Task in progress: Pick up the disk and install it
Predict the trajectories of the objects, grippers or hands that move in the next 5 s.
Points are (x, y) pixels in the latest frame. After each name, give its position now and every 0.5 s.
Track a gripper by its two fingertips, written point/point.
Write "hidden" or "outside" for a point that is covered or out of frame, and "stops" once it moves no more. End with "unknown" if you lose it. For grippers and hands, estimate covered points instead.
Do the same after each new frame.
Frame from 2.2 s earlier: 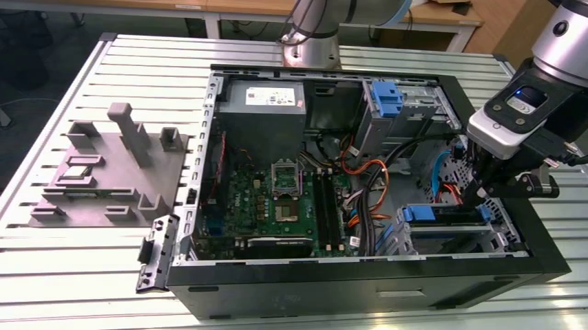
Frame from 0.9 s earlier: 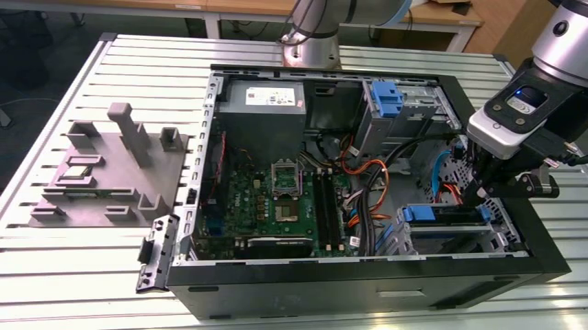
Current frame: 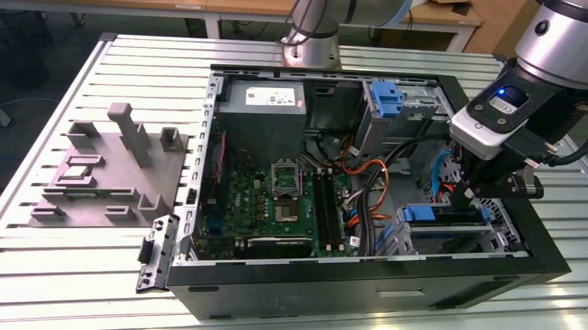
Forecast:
gripper: (461, 203)/(461, 203) (458, 203)/(458, 203) (460, 199)/(460, 199) (466, 192)/(465, 191) (470, 184)/(470, 184) (471, 177)/(471, 177) (465, 164)/(465, 164) (460, 154)/(459, 154) (456, 149)/(456, 149) (454, 145)/(454, 145) (455, 144)/(455, 144)

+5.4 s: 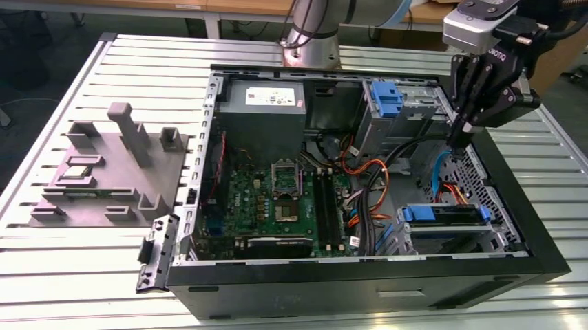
gripper: (458, 146)/(456, 143) (459, 148)/(455, 144) (458, 152)/(452, 145) (456, 154)/(451, 148) (454, 157)/(449, 150) (452, 159)/(447, 153) (451, 163)/(446, 156) (452, 164)/(447, 158) (451, 163)/(449, 160) (452, 166)/(450, 164) (452, 171)/(450, 168)

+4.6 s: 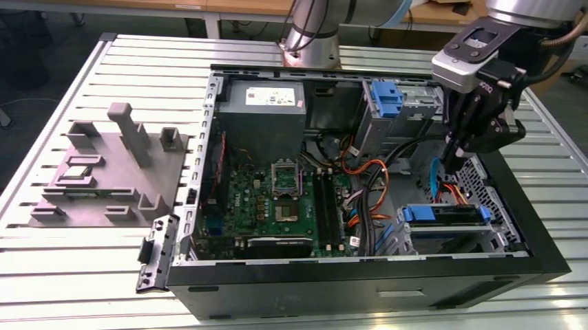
gripper: (452, 167)/(450, 164) (451, 171)/(449, 168) (444, 173)/(442, 170) (444, 173)/(442, 170) (444, 173)/(442, 170) (446, 177)/(444, 174) (446, 177)/(444, 174) (449, 179)/(447, 176) (450, 185)/(448, 181) (446, 187)/(444, 183) (448, 190)/(446, 187)

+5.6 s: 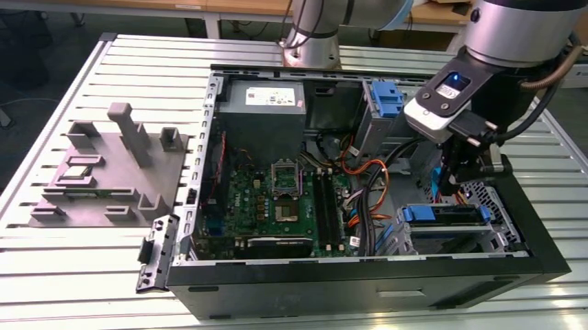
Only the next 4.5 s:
gripper: (449, 191)/(447, 187) (450, 194)/(448, 190) (451, 199)/(449, 195) (450, 199)/(448, 195) (451, 202)/(449, 198) (451, 203)/(450, 199) (451, 203)/(449, 199) (451, 203)/(449, 199) (452, 206)/(451, 202) (453, 208)/(452, 204)

